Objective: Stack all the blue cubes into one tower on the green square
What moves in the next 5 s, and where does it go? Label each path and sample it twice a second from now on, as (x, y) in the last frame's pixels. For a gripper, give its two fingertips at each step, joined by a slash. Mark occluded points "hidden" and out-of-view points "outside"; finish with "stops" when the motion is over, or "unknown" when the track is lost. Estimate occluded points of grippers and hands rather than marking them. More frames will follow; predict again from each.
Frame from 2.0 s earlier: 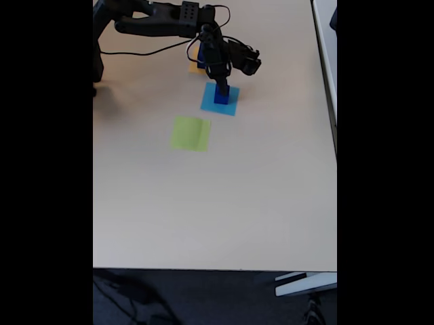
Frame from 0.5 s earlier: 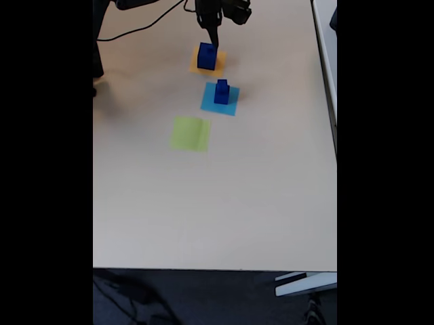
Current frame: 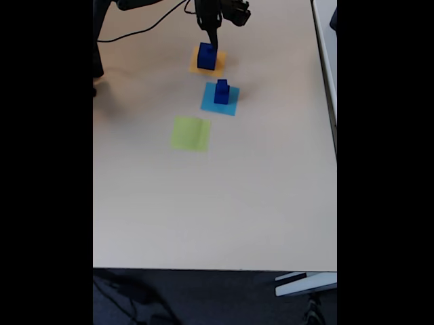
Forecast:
gripper: (217, 35)/(218, 47) (214, 40)/(214, 51) (215, 43)/(215, 53) (214, 45)/(214, 55) (212, 46)/(213, 53) (212, 46)/(212, 48) (212, 46)/(212, 48) (221, 51)/(221, 52) (226, 69)/(227, 70) (227, 75)/(227, 77) (227, 77)/(227, 78)

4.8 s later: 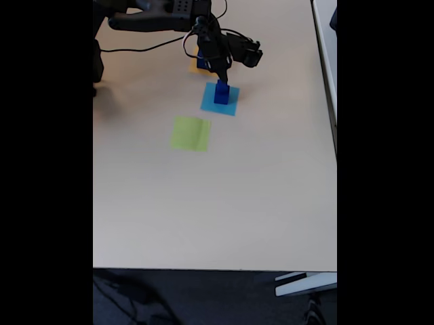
gripper: (227, 77)/(227, 79) (227, 77)/(227, 79) (227, 79)/(227, 81) (227, 79)/(227, 81) (227, 79)/(227, 84) (228, 80)/(229, 88) (238, 59)/(241, 70) (225, 27)/(226, 41) (221, 38)/(220, 55) (216, 37)/(211, 59) (215, 45)/(211, 67)

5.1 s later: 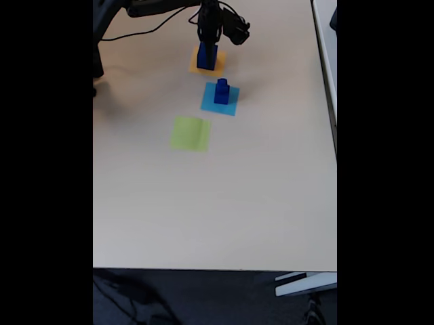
large blue cube: (207, 56) (207, 56) (207, 56) (200, 58) (196, 56) (191, 62) (188, 82) (189, 102) (190, 117) (190, 123) (190, 124)
gripper: (216, 46)/(212, 67) (215, 47)/(212, 66) (213, 48)/(211, 60) (206, 50)/(204, 61) (204, 37)/(202, 49) (194, 49)/(192, 63) (194, 71)/(192, 85) (195, 92)/(193, 106) (196, 109)/(194, 123) (197, 114)/(195, 127) (194, 113)/(192, 126)

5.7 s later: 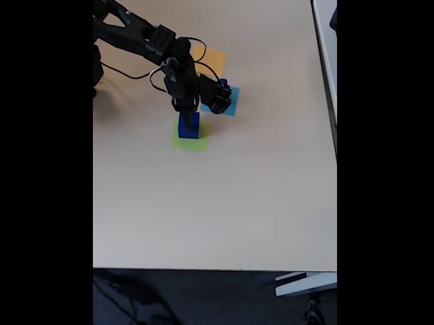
gripper: (194, 114)/(192, 129) (195, 115)/(192, 137) (208, 113)/(206, 136) (221, 93)/(222, 115) (224, 81)/(226, 100) (244, 43)/(251, 61) (238, 50)/(243, 70) (238, 56)/(241, 77) (228, 65)/(231, 85) (224, 70)/(227, 88) (220, 76)/(222, 92)

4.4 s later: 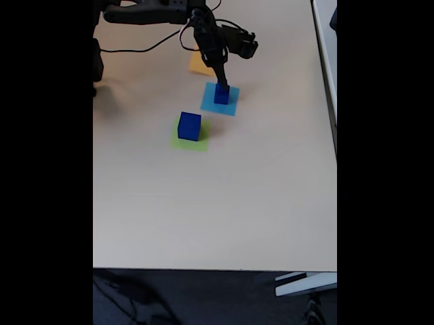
gripper: (223, 70)/(226, 88) (221, 75)/(223, 90) (221, 79)/(222, 94) (224, 77)/(226, 92) (225, 78)/(227, 93) (227, 78)/(228, 92) (226, 78)/(228, 89) (225, 78)/(226, 86) (225, 77)/(226, 84) (225, 76)/(225, 78) (224, 78)/(224, 79)

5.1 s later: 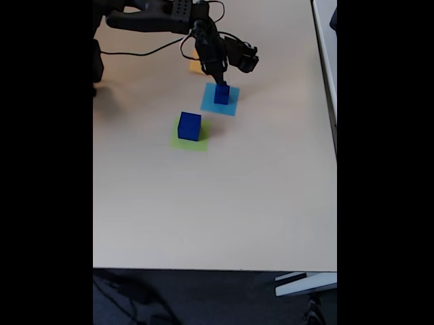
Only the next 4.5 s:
gripper: (224, 79)/(224, 81) (224, 80)/(224, 81) (211, 84)/(211, 85) (194, 107)/(194, 109) (194, 113)/(194, 115) (194, 115)/(193, 117) (194, 115)/(192, 121) (194, 116)/(192, 122) (202, 105)/(200, 114) (218, 79)/(217, 90)

